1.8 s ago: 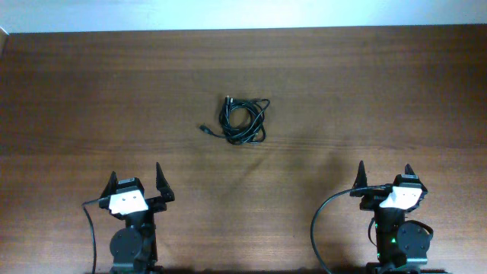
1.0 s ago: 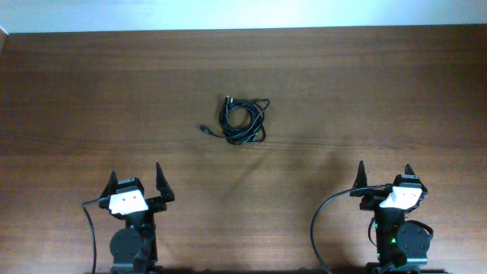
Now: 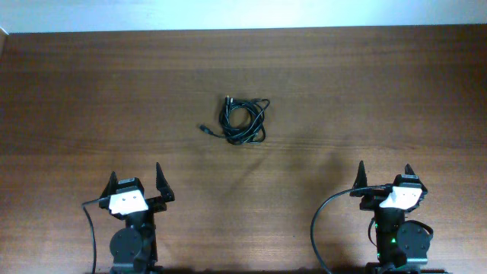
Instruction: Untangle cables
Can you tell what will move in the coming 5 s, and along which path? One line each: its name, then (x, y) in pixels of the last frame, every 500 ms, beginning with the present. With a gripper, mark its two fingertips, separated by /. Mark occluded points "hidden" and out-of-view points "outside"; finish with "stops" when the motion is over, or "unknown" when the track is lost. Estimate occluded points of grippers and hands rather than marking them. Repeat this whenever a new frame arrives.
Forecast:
robot's left gripper: (115, 173)/(156, 164) (116, 172)/(157, 164) (117, 162)/(164, 164) (151, 148)/(193, 155) (152, 149)/(194, 156) (156, 132)/(196, 138) (199, 102)/(230, 107) (191, 118)/(224, 120) (201, 116)/(234, 120) (199, 120)/(231, 123) (182, 121)/(215, 118)
robot's right gripper: (363, 163)/(405, 166) (370, 161)/(412, 166) (357, 169)/(400, 161) (341, 190)/(377, 170) (339, 120)/(374, 125) (313, 69)/(357, 58) (317, 94)/(359, 85) (324, 112)/(363, 105) (326, 117)/(364, 110) (326, 118)/(364, 111) (305, 82)/(343, 77)

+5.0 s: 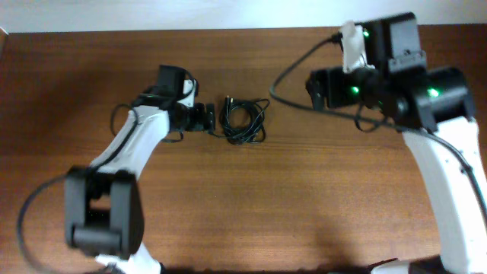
thick black cable: (240, 122) (240, 122) (240, 122) (240, 122) (257, 119) (290, 104) (293, 95) (307, 92) (320, 88) (327, 89) (330, 92)
short thin black cable: (243, 122) (243, 122) (243, 122) (243, 122) (260, 119) (292, 104) (296, 95) (309, 91) (323, 87) (329, 87) (333, 90)
long thin black cable: (247, 120) (247, 120) (247, 120) (247, 121) (263, 118) (294, 105) (300, 98) (314, 94) (328, 90) (335, 90) (338, 93)
robot's left gripper: (182, 121)/(215, 118) (146, 108)/(192, 113) (141, 126)/(188, 132) (141, 127)/(188, 134) (141, 128)/(188, 134) (143, 123)/(190, 128) (226, 68)/(248, 82) (259, 78)/(256, 102) (304, 102)/(297, 128) (309, 80)/(303, 114) (317, 82)/(313, 112)
robot's right gripper: (305, 82)/(343, 77) (251, 88)/(281, 84) (249, 104)/(278, 105) (252, 103)/(275, 114) (271, 114)/(271, 114) (295, 63)/(295, 63) (310, 75)/(310, 75) (328, 74)/(328, 74) (344, 66)/(344, 66) (345, 72)/(345, 72) (353, 74)/(353, 74)

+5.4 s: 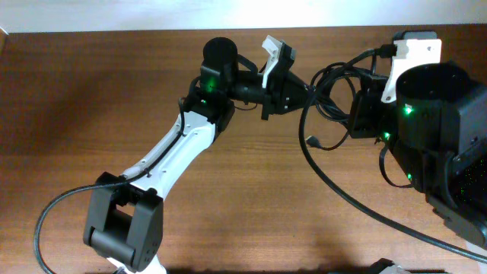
thick black cable: (337, 96) (343, 97) (337, 96) (301, 80) (247, 53) (170, 59) (121, 72) (114, 93) (120, 115) (124, 114) (129, 112)
short thin black cable: (339, 93) (345, 93) (340, 93) (309, 81) (265, 61) (209, 67) (176, 78) (183, 105) (201, 136) (201, 139) (202, 142)
long thin black cable: (345, 96) (350, 97) (345, 96) (341, 85) (339, 67) (336, 64) (330, 68) (334, 86) (343, 109) (349, 121) (354, 133)
robot's left gripper: (321, 97)/(321, 101) (322, 88)/(317, 117) (322, 90)/(316, 120) (319, 101)/(319, 101) (217, 63)/(217, 63) (113, 55)/(113, 55) (35, 77)/(35, 77) (40, 81)/(40, 81) (23, 82)/(23, 82) (48, 84)/(48, 84) (41, 84)/(41, 84)
robot's right gripper: (362, 79)/(363, 79) (368, 76)/(368, 76) (361, 72)/(361, 72) (358, 75)/(358, 75) (435, 70)/(435, 70) outside (482, 79)/(482, 79) outside outside (468, 79)/(468, 79) outside

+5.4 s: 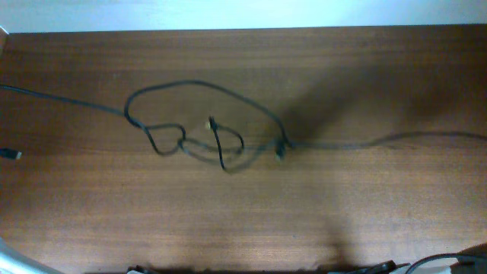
thick black cable: (133, 111) (137, 128) (180, 114) (188, 124) (174, 120) (174, 121) (175, 121) (177, 122) (181, 121) (185, 120) (150, 120)
short thin black cable: (202, 145) (192, 187) (186, 137) (207, 154) (200, 150) (198, 148) (198, 148) (201, 148) (208, 146) (216, 144) (197, 150)
long thin black cable: (358, 143) (354, 164) (320, 103) (309, 162) (296, 163) (289, 162) (289, 162) (288, 160) (285, 154) (281, 148) (310, 144)
robot's left gripper: outside (20, 77)/(20, 77) (151, 70)/(151, 70) (141, 67)/(141, 67) (115, 65)/(115, 65) (116, 67)/(116, 67) (116, 68)/(116, 68) (117, 68)/(117, 68) (117, 68)/(117, 68) (117, 68)/(117, 68) (13, 81)/(13, 81)
robot's right gripper: outside outside (402, 74)/(402, 74) (368, 73)/(417, 80) (303, 82)/(337, 108) (280, 107)/(297, 135) (269, 124)/(277, 138) (272, 128)/(280, 143) (279, 144)/(279, 144) (314, 77)/(314, 77) (414, 55)/(414, 55)

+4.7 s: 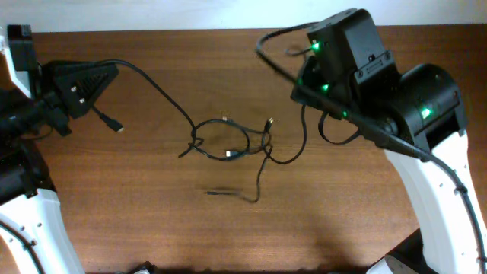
thick black cable: (186, 120) (145, 120) (135, 136) (133, 143) (135, 137) (146, 135) (166, 137) (179, 135) (185, 135) stops
short thin black cable: (219, 143) (184, 140) (148, 145) (133, 156) (134, 159) (141, 162) (155, 163) (164, 156) (171, 155) stops
long thin black cable: (280, 146) (353, 146) (363, 132) hidden hidden hidden (459, 86) (443, 107) (444, 104) (444, 105) hidden
robot's left gripper: (115, 68)/(115, 68) outside outside outside (29, 78)/(29, 78) (99, 71)/(99, 71) (122, 76)/(122, 76) (150, 66)/(150, 66) (157, 72)/(157, 72) stops
robot's right gripper: (310, 80)/(310, 80) outside (434, 61)/(434, 61) (374, 108)/(374, 108) outside outside outside (461, 71)/(471, 78) (465, 24)/outside (440, 76)/(446, 109) (423, 108)/(415, 133)

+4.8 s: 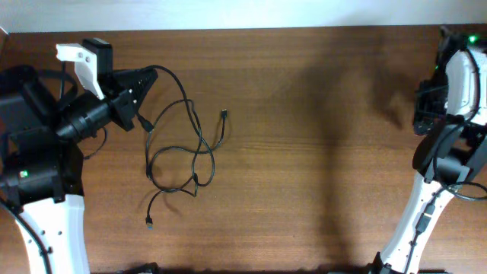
robot's right gripper: (423, 108)/(418, 134) (430, 104)/(422, 127) (426, 120)/(426, 120) (456, 9)/(456, 9) (430, 50)/(430, 50) (419, 40)/(452, 45) (432, 65)/(459, 80) (428, 87)/(453, 101) (459, 101)/(459, 101) outside (445, 22)/(479, 34)

